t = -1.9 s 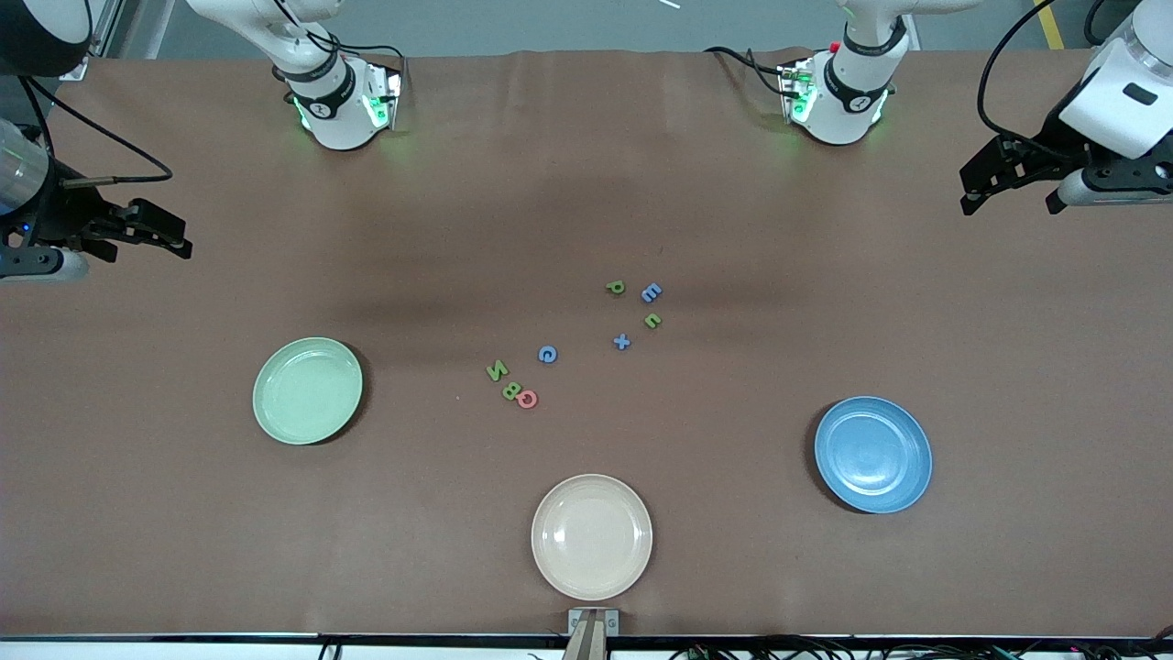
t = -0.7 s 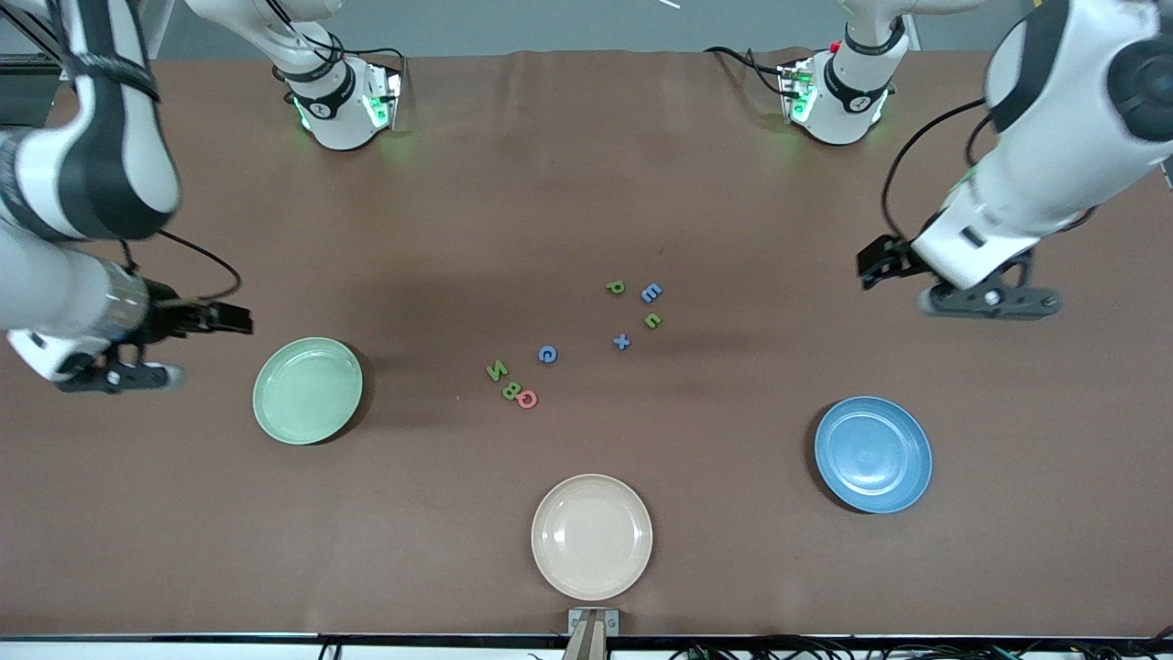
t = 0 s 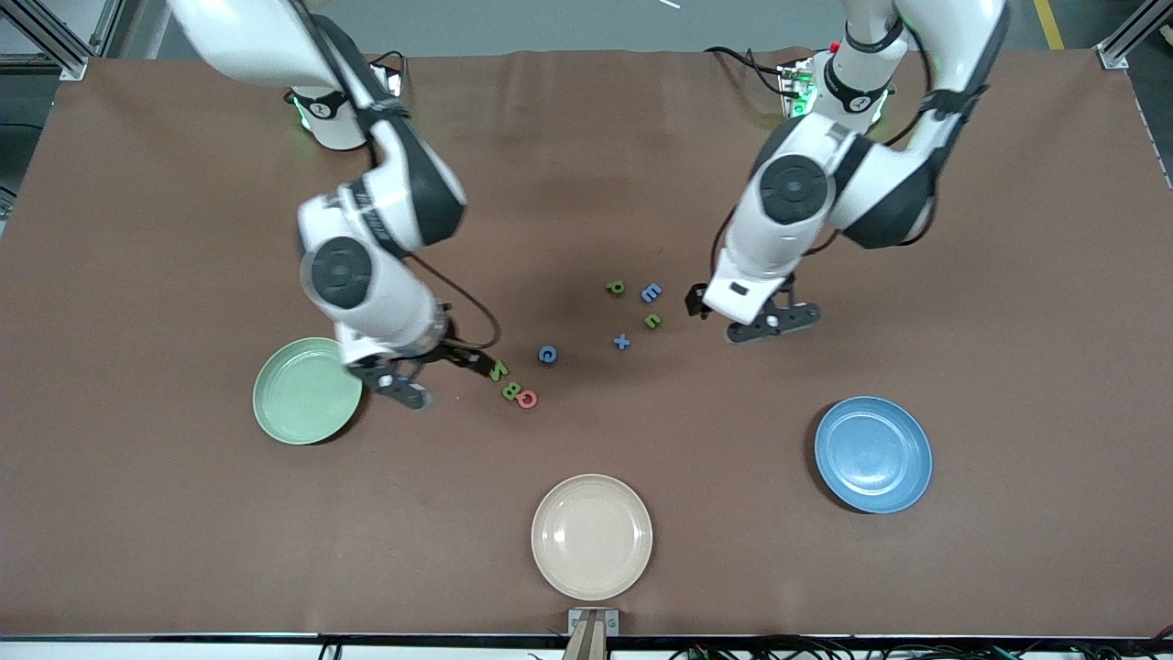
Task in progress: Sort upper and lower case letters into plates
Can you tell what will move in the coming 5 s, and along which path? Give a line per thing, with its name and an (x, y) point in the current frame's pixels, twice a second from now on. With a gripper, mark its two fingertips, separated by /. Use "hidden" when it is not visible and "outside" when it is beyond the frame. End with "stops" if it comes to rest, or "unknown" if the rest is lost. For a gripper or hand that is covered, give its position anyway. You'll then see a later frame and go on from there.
blue letter G: (546, 354) hidden (546, 354) hidden hidden hidden hidden hidden hidden (332, 363) (332, 363)
green letter u: (653, 321) (653, 321) hidden hidden hidden hidden hidden hidden hidden (874, 440) (874, 440)
robot's left gripper: (705, 315)/(758, 301) (649, 321)/(693, 298) (643, 328)/(676, 306) (640, 330)/(666, 312) (643, 328)/(659, 317) (647, 338)/(657, 331) (735, 398)/(747, 392) (839, 431)/(853, 427) (864, 440)/(885, 436) (813, 430)/(865, 421) (710, 372)/(754, 353)
robot's right gripper: (431, 345)/(478, 368) (513, 344)/(553, 368) (523, 346)/(558, 367) (538, 350)/(560, 363) (531, 358)/(546, 366) (406, 383)/(424, 389) (321, 375)/(338, 377) (316, 366)/(342, 368) (335, 370)/(385, 374) (449, 358)/(496, 359) (471, 374)/(515, 372)

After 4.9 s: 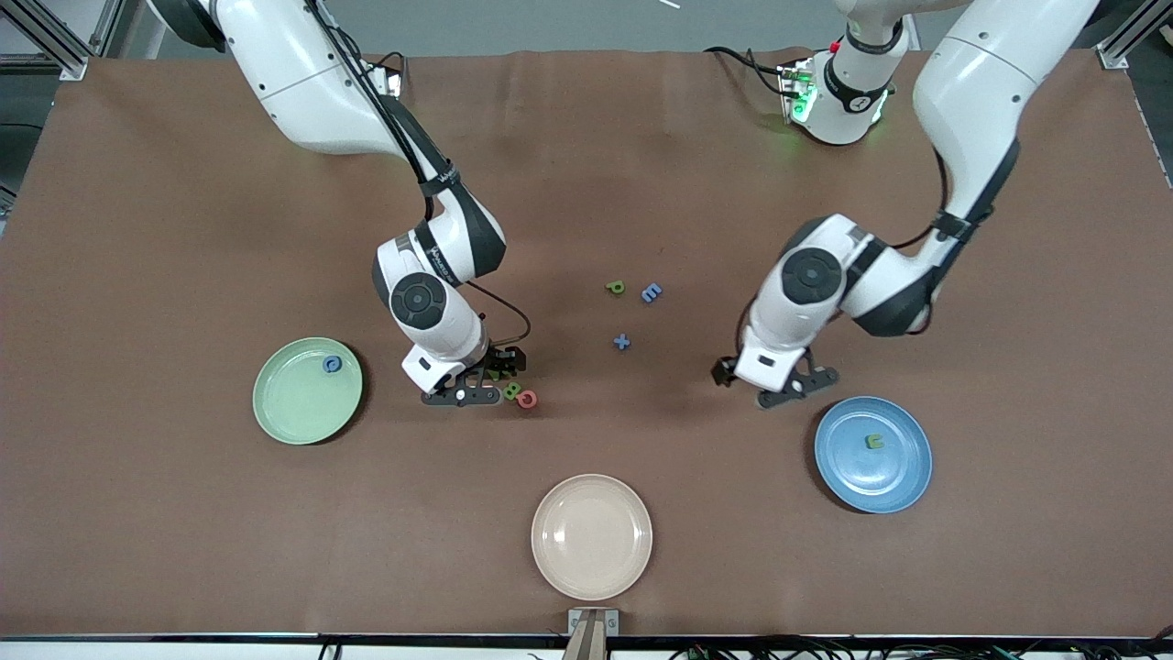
green letter N: (497, 370) (497, 370) hidden (491, 391) (491, 391) (491, 391) hidden hidden (489, 392) (489, 392) (430, 400)
blue letter m: (651, 292) (651, 292) hidden hidden hidden hidden hidden (856, 440) stops
robot's left gripper: (729, 384)/(775, 367) (650, 330)/(685, 307) (640, 306)/(666, 287) (640, 299)/(660, 284) (641, 315)/(655, 303) (701, 395)/(718, 383) (795, 421)/(815, 414) (848, 436)/(875, 434) (789, 419)/(839, 409) (667, 359)/(712, 340) (613, 316)/(644, 295)
robot's right gripper: (469, 372)/(514, 371) (477, 372)/(518, 368) (484, 372)/(511, 369) (473, 378)/(474, 378) (436, 389)/(442, 389) (465, 384)/(499, 402) (483, 389)/(508, 404) (483, 390)/(507, 403) (484, 384)/(511, 395) (490, 386)/(506, 392) (449, 392)/(466, 396)

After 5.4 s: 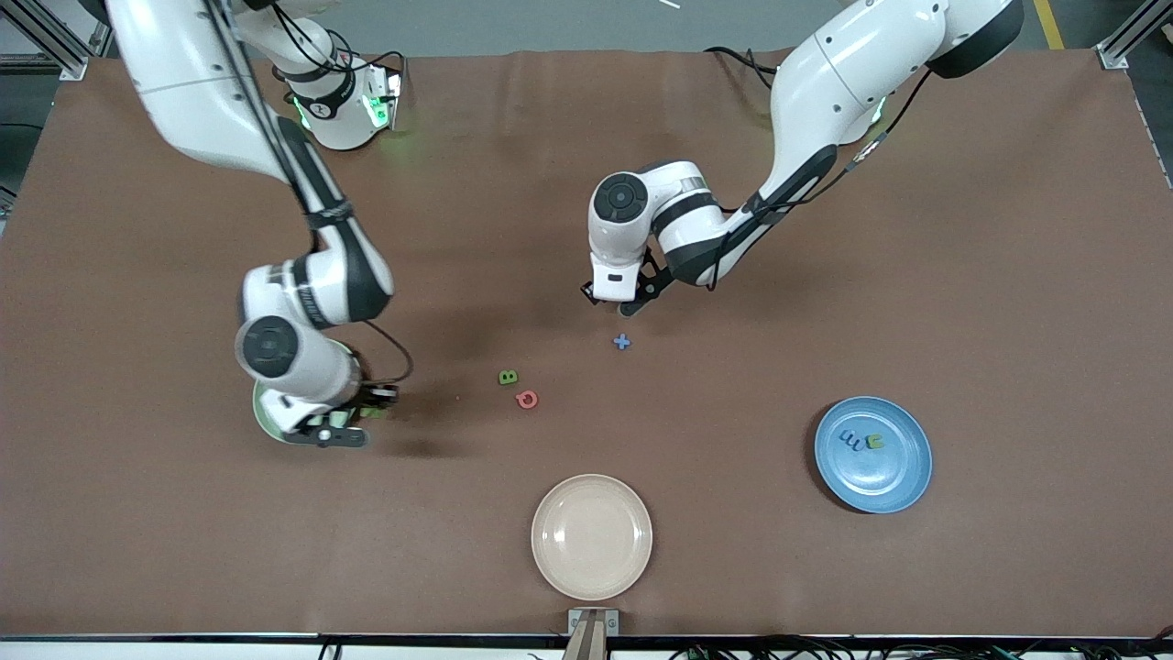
green letter N: (368, 409) (300, 385) (293, 376) hidden hidden hidden (301, 376) (301, 376) (301, 376) (301, 376) hidden
robot's left gripper: (601, 298)/(625, 278) (605, 298)/(624, 279) (608, 296)/(618, 286) (650, 353)/(661, 343) (763, 410)/(776, 400) (850, 432)/(866, 425) (862, 443)/(895, 435) (753, 428)/(800, 409) (647, 377)/(684, 354) (607, 354)/(637, 334) (607, 351)/(629, 336)
robot's right gripper: (361, 402)/(379, 403) (283, 377)/(300, 375) (287, 372)/(304, 370) (297, 375)/(341, 374) (427, 359)/(472, 373) (474, 368)/(514, 382) (495, 372)/(534, 375) (502, 379)/(528, 376) (492, 385)/(509, 384) (381, 396)/(400, 393) (333, 382)/(351, 378)

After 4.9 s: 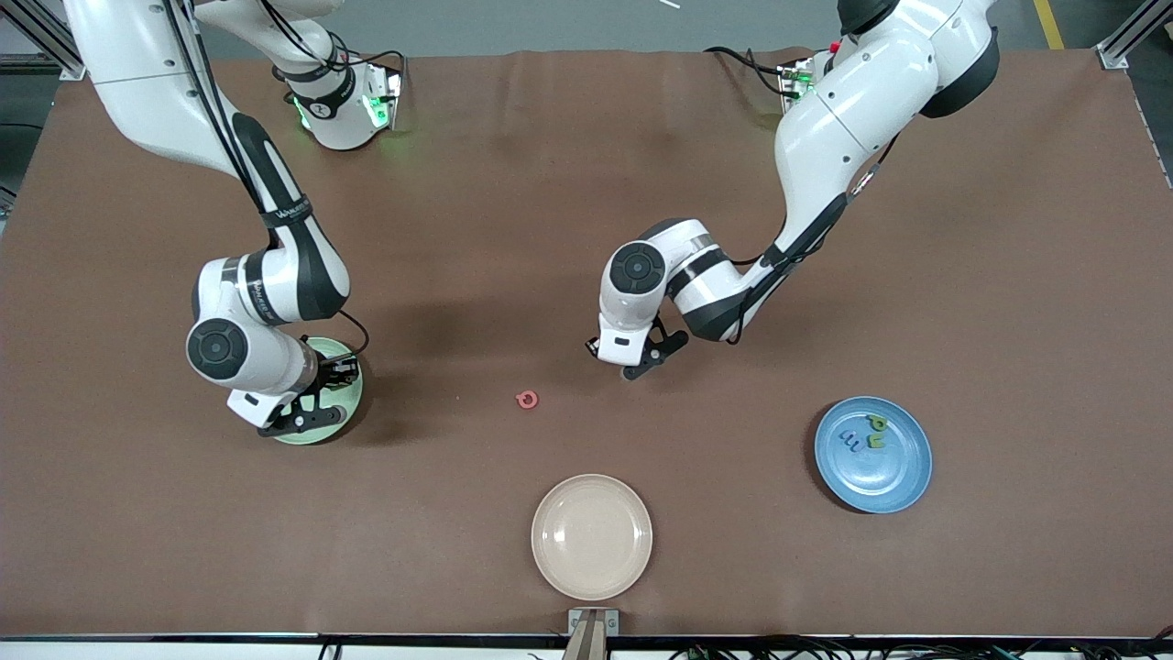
robot's left gripper: (606, 351)/(629, 335) (613, 350)/(623, 343) (627, 374)/(637, 367) (731, 416)/(742, 409) (846, 444)/(858, 439) (862, 452)/(901, 438) (897, 452)/(955, 436) (942, 381)/(1014, 367) (969, 304)/(1047, 296) (953, 241)/(1032, 239) (938, 215)/(1017, 214)
robot's right gripper: (330, 384)/(348, 380) (327, 383)/(359, 376) (367, 385)/(420, 385) (467, 390)/(513, 405) (500, 405)/(541, 415) (516, 398)/(552, 407) (513, 399)/(548, 408) (515, 398)/(543, 405) (517, 398)/(538, 404) (419, 415)/(442, 418) (308, 418)/(330, 416)

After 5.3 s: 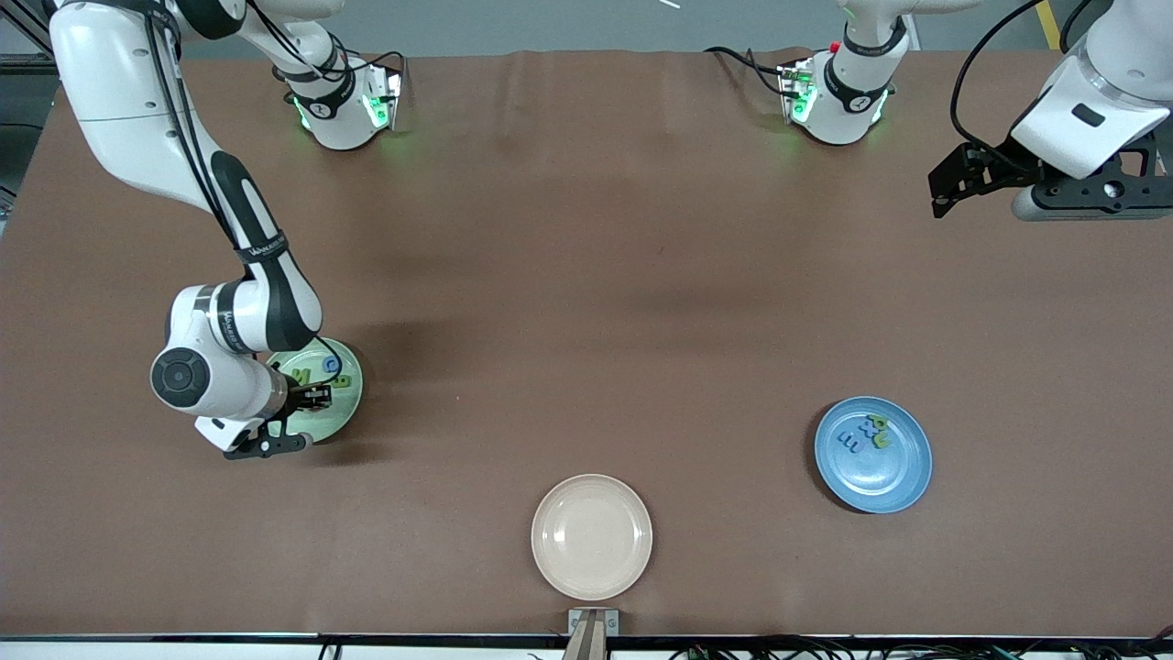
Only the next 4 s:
robot's left gripper: (936, 214)/(1015, 213) (943, 213)/(1022, 211) (943, 213)/(1021, 212) (964, 212)/(1043, 207) (970, 205)/(1048, 199) (965, 205)/(1044, 200) (963, 205)/(1042, 201) (959, 204)/(1039, 200) (952, 202)/(1032, 199)
robot's right gripper: (303, 407)/(325, 404) (286, 403)/(322, 397) (239, 387)/(293, 382) (142, 358)/(208, 354) (144, 338)/(210, 334) (124, 327)/(190, 325) (112, 303)/(180, 298) (115, 287)/(183, 282) (98, 267)/(168, 262)

